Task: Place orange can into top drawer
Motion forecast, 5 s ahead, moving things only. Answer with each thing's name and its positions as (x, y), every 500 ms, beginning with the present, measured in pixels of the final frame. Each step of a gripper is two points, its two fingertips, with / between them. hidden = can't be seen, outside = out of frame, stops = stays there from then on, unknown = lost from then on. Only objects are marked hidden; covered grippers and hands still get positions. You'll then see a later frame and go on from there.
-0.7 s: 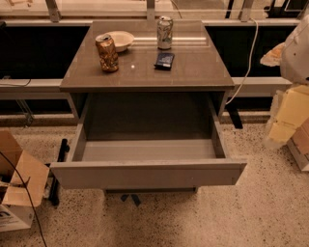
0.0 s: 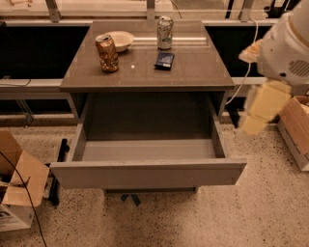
robot gripper: (244, 136)/(241, 56) (219, 121)/(220, 44) (195, 105)/(198, 32) (172, 94)/(179, 25) (155, 90)/(165, 28) (138, 87)/(151, 31) (121, 85)/(135, 39) (108, 79)/(123, 40) (99, 72)/(114, 40) (95, 64)/(107, 44) (100, 56)/(108, 44)

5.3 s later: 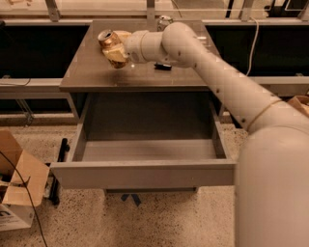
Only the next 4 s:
orange can: (113, 49) (130, 56) (137, 70) (139, 86) (133, 99) (125, 109) (121, 121) (120, 129) (119, 135)
robot gripper: (105, 53)/(111, 41) (122, 62)/(128, 46) (130, 77)/(135, 59) (132, 94)/(137, 75) (128, 106)/(132, 88) (120, 116)/(123, 99) (117, 128)/(120, 112) (116, 136)/(119, 120) (115, 140)/(118, 124)

